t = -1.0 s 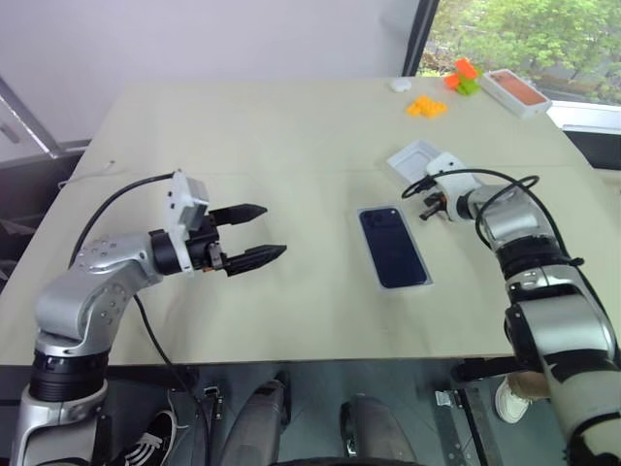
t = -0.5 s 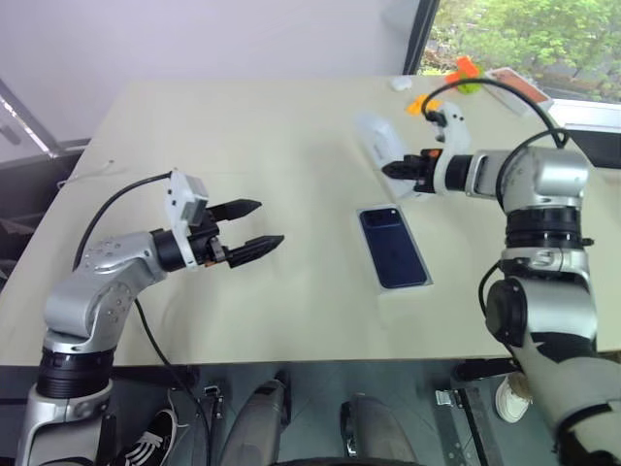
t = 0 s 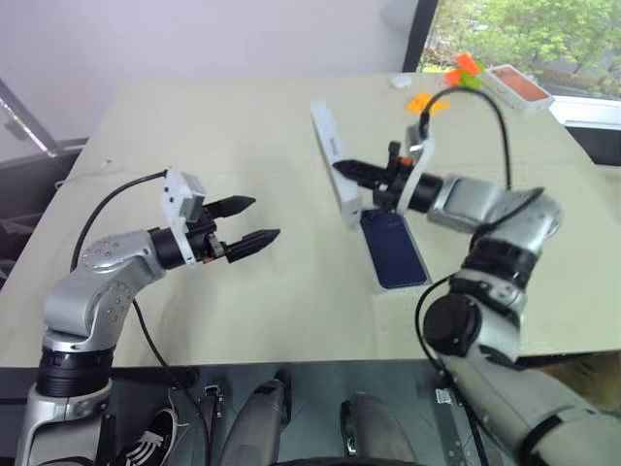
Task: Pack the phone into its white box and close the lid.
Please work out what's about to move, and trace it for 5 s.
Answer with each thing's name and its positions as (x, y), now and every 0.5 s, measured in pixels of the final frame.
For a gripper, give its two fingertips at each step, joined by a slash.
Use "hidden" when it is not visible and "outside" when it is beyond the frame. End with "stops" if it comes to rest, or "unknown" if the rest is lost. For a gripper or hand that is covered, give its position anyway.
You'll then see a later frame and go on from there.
white phone box lid: (336, 163) (332, 207) (334, 229) (334, 241) (343, 242) (351, 244) (361, 246) (382, 249) (383, 255) stops
left gripper: (256, 200)/(280, 231) (256, 200)/(281, 229) (287, 226)/(290, 225) (319, 233)/(321, 231) (329, 235)/(331, 233) (337, 239)/(339, 237) (348, 244)/(351, 242) (369, 236)/(372, 234) (364, 230)/(367, 228) (350, 248)/(352, 246) (343, 261)/(344, 259)
right gripper: (332, 164)/(337, 168) (324, 206)/(329, 210) (328, 236)/(333, 240) (330, 248)/(335, 250) (349, 235)/(354, 238) (370, 221)/(375, 225) (381, 219)/(389, 218) (417, 202)/(438, 189) (410, 220)/(423, 204) (408, 226)/(415, 219) (405, 231)/(408, 232)

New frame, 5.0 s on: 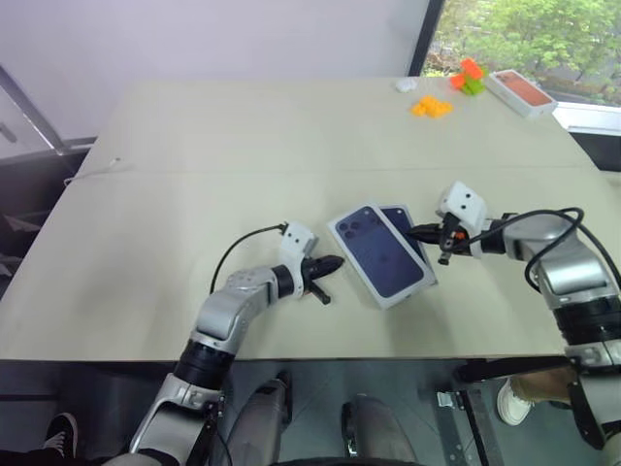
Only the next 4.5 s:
white phone box lid: (383, 255) (387, 251) (396, 244) (403, 243) (403, 245) (402, 245) (409, 248) (405, 250) (403, 250) (399, 249)
left gripper: (343, 261)/(344, 259) (353, 256)/(355, 254) (361, 242)/(364, 240) (367, 236)/(369, 234) (368, 246)/(370, 244) (366, 246)/(368, 244) (395, 222)/(398, 220) (375, 238)/(378, 236) (359, 219)/(362, 217) (354, 209)/(357, 207)
right gripper: (405, 231)/(408, 232) (410, 234)/(413, 235) (421, 234)/(423, 236) (426, 234)/(428, 236) (426, 236)/(428, 238) (427, 241)/(429, 243) (411, 240)/(414, 242) (410, 238)/(413, 240) (403, 213)/(406, 215) (395, 213)/(398, 215)

